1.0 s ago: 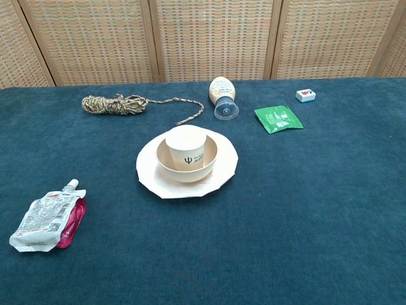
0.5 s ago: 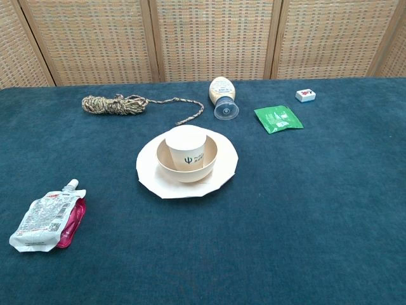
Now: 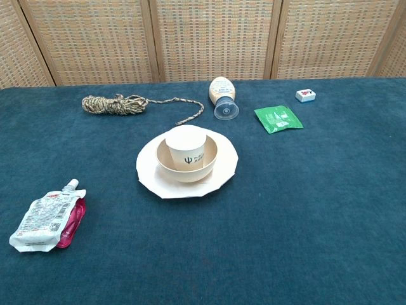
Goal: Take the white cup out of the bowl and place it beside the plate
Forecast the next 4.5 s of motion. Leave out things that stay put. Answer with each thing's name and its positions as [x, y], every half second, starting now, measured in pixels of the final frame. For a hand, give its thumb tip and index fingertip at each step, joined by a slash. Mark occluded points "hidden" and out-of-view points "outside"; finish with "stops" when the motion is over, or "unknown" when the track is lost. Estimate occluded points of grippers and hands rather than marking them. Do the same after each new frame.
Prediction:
white paper cup: [187, 150] [187, 150] [187, 150] [187, 150] [184, 139] [178, 113] [112, 97] [88, 124] [96, 141] [95, 141]
left robot hand: outside [53, 123]/[91, 55] [123, 139]/[158, 93] [156, 153]/[188, 113] [170, 145]/[196, 111] [166, 115]/[186, 86] [100, 100]/[117, 71] [74, 130]/[94, 98] [68, 148]/[94, 98] [46, 128]/[69, 65]

